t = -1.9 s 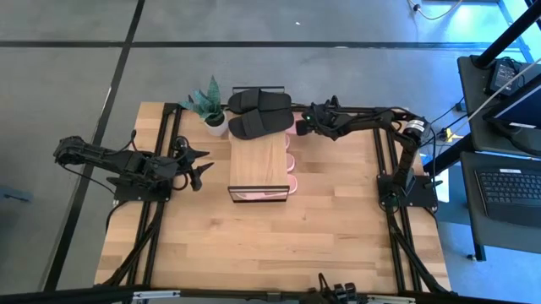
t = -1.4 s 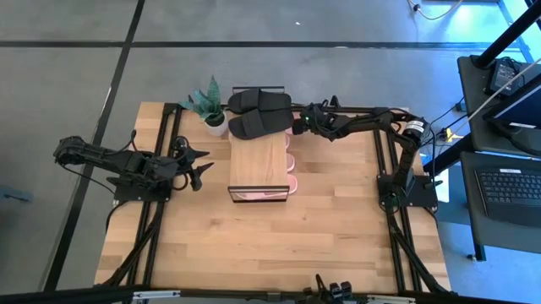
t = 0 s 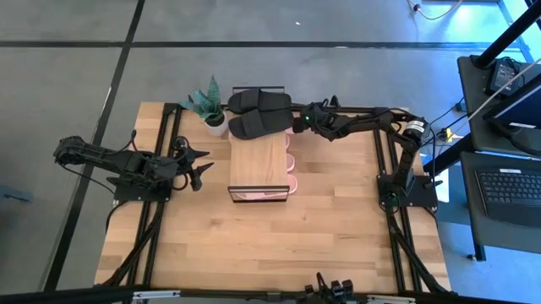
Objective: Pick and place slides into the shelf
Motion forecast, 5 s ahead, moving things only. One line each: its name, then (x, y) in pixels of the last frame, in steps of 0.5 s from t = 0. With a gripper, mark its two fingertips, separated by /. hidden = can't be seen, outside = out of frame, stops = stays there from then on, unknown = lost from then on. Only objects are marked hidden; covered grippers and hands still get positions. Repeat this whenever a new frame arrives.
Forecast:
robot's right gripper: (304, 119)/(314, 117) (301, 125)/(310, 121) (296, 122)/(305, 119) (296, 121)/(305, 119) (298, 121)/(307, 119) (296, 121)/(305, 119) (291, 120)/(300, 118) (291, 120)/(300, 118) (291, 120)/(300, 118) (291, 120)/(300, 118) (303, 118)/(312, 116)

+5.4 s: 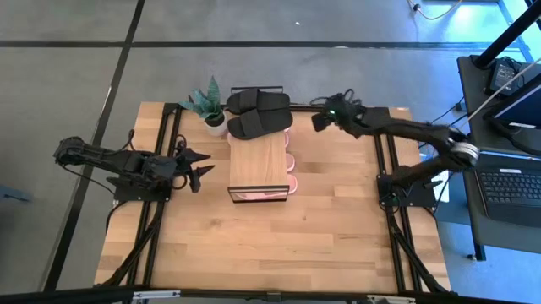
robot's left gripper: (211, 157)/(215, 166) (208, 151)/(210, 160) (206, 136)/(209, 146) (204, 132)/(208, 141) (197, 135)/(201, 144) (202, 141)/(204, 150) (209, 145)/(212, 154) (212, 148)/(214, 157) stops
robot's right gripper: (323, 112)/(333, 108) (338, 126)/(347, 120) (350, 130)/(358, 125) (356, 136)/(363, 130) (356, 136)/(363, 128) (348, 137)/(354, 129) stops

